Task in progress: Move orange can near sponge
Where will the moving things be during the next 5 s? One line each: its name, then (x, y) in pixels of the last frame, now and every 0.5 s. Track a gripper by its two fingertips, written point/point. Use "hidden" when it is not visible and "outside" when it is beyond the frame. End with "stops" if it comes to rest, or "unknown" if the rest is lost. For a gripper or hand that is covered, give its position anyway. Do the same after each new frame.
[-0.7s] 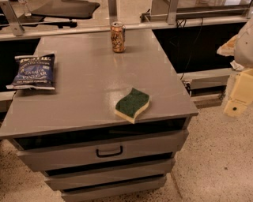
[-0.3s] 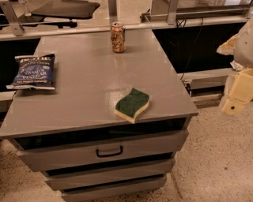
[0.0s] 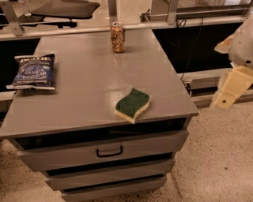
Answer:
robot gripper: (215, 108)/(215, 49) (190, 86)/(198, 37) (171, 71)/(183, 31) (155, 61)/(168, 28) (140, 56)/(155, 28) (130, 54)/(146, 26) (120, 51)/(138, 24) (117, 50)/(136, 23) (114, 49)/(134, 22) (111, 46)/(128, 25) (110, 41)/(121, 27)

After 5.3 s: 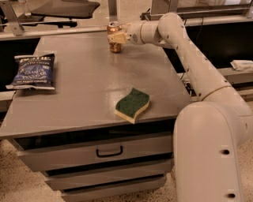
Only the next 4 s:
orange can: (115, 37) (117, 36) (125, 34) (133, 49) (138, 67) (140, 74) (142, 78) stops
robot gripper: (109, 38)/(117, 27) (111, 36)/(121, 25) (118, 36)/(128, 23) (126, 51)/(137, 36) (131, 69)/(142, 54) (134, 76)/(144, 61) (135, 80)/(145, 65) (135, 83)/(148, 64) (136, 92)/(157, 58)

